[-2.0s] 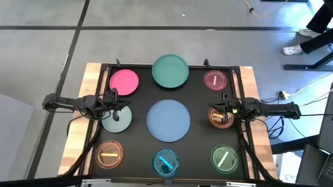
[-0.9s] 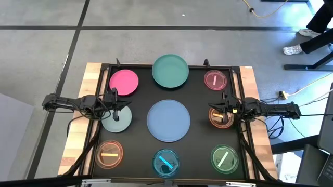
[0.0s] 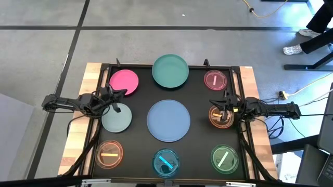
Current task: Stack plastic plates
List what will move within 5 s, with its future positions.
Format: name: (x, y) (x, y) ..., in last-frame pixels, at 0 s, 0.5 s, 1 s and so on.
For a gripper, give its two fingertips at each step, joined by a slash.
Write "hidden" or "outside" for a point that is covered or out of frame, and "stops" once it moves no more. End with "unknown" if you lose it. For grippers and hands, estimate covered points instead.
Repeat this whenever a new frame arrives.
large teal plate: (170, 71) (170, 71) (170, 71) (170, 71) (171, 70) (174, 70) (176, 70) (169, 90) (166, 111) (168, 116) (168, 116)
left gripper: (127, 89)/(127, 90) (127, 89)/(127, 90) (126, 89)/(126, 90) (125, 87)/(126, 88) (125, 86)/(125, 87) (125, 86)/(125, 87) (125, 86)/(125, 87) (125, 89)/(126, 90) (126, 89)/(126, 91) (125, 86)/(127, 89) (128, 82)/(131, 86)
right gripper: (209, 100)/(209, 101) (206, 95)/(206, 97) (196, 92)/(194, 95) (185, 87)/(181, 91) (182, 83)/(178, 87) (182, 82)/(180, 85) (183, 81)/(181, 83) (179, 102)/(178, 103) (177, 122)/(176, 123) (177, 123)/(176, 127) (176, 119)/(175, 126)

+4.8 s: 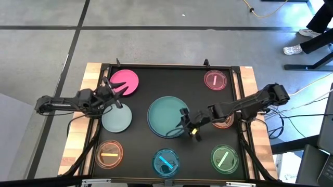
opaque pink plate: (124, 82) (124, 82) (124, 82) (124, 82) (126, 80) (149, 89) (160, 100) (167, 111) (170, 115) stops
pale grey-blue plate: (117, 117) (117, 117) (117, 117) (117, 117) (117, 117) (117, 117) (117, 117) (117, 117) (117, 117) (117, 117) (124, 112)
left gripper: (126, 82)/(129, 86) (132, 82)/(135, 86) (132, 86)/(138, 89) (133, 86)/(137, 88) (134, 87)/(135, 88) (149, 98)/(150, 99) (153, 105)/(154, 108) (155, 111)/(154, 116) (139, 116)/(142, 121) (126, 121)/(130, 125) (129, 120)/(130, 121)
right gripper: (178, 121)/(175, 127) (174, 117)/(174, 125) stops

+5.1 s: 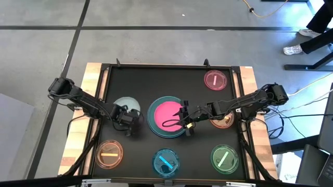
pale grey-blue plate: (126, 110) (139, 104) (156, 108) (166, 115) (168, 117) stops
translucent orange plate: (221, 116) (221, 116) (221, 116) (221, 116) (221, 116) (221, 116) (221, 116) (221, 116) (219, 113) (208, 110) (187, 111)
left gripper: (130, 119)/(131, 121) (140, 115)/(141, 116) (151, 119)/(152, 120) (159, 126)/(160, 127) (160, 126)/(159, 129) (156, 124)/(155, 130) (155, 121)/(155, 126) stops
right gripper: (172, 115)/(173, 124) (172, 115)/(173, 124) (169, 114)/(171, 123) (168, 117)/(170, 125) (170, 116)/(171, 124) (184, 111)/(183, 119) (205, 114)/(205, 120) (209, 115)/(208, 120) (211, 117)/(210, 119) (203, 117)/(203, 118) (188, 118)/(187, 119)

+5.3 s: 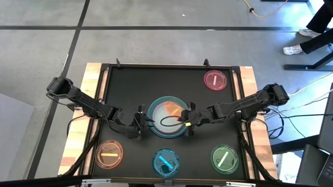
translucent orange plate: (175, 111) (169, 114) (169, 117) stops
translucent pink plate: (215, 80) (215, 80) (215, 80) (215, 80) (215, 80) (213, 80) (210, 80) (202, 83) (181, 99) (169, 117) (169, 116)
right gripper: (178, 119)/(178, 120) (173, 124)/(173, 125) (177, 121)/(177, 125) (188, 109)/(187, 113) (202, 91)/(198, 95) (206, 84)/(203, 87) (205, 85)/(203, 87) (200, 88)/(199, 89) (184, 106)/(183, 108) (175, 124)/(175, 125) (173, 123)/(174, 127)

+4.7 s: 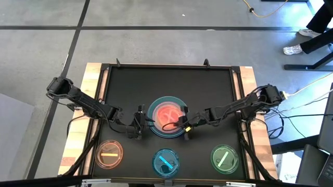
translucent green plate: (225, 159) (225, 159) (225, 159) (225, 159) (225, 159) (225, 159) (224, 160) (215, 158) (188, 140) (172, 122) (168, 118)
left gripper: (155, 121)/(155, 126) (155, 121)/(155, 126) (155, 122)/(155, 127) (153, 127)/(153, 132) (152, 131)/(151, 137) stops
right gripper: (174, 124)/(174, 125) (173, 123)/(174, 128) (178, 123)/(179, 131) (196, 133)/(198, 140) (211, 141)/(215, 147) (215, 145)/(218, 148) (220, 148)/(222, 150) (218, 148)/(219, 149) (196, 132)/(197, 133) (183, 116)/(183, 117) (179, 114)/(179, 116)

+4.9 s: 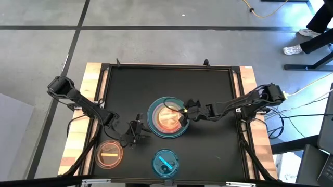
translucent blue plate: (166, 163) (166, 163) (166, 163) (166, 163) (166, 163) (166, 163) (168, 164) (169, 153) (168, 134) (166, 116) (166, 120)
right gripper: (180, 113)/(180, 115) (177, 115)/(176, 121) (179, 125)/(177, 130) (176, 134)/(176, 139) (173, 143)/(175, 148) (171, 151)/(174, 155) (172, 153)/(174, 154) (174, 143)/(175, 144) (174, 126)/(174, 127) (172, 107)/(172, 108) (172, 111)/(173, 113)

